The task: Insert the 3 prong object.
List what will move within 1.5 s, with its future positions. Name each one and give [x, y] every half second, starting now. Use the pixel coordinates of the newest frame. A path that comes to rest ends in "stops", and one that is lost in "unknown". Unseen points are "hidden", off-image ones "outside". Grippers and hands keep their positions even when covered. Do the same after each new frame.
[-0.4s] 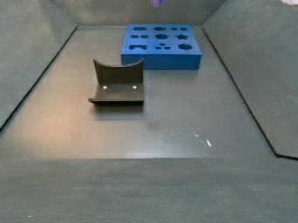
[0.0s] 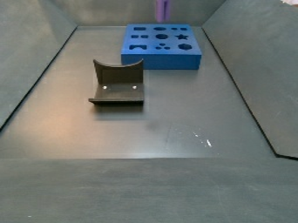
purple three-prong peg: [162, 9] [167, 14] [167, 17] [165, 21]

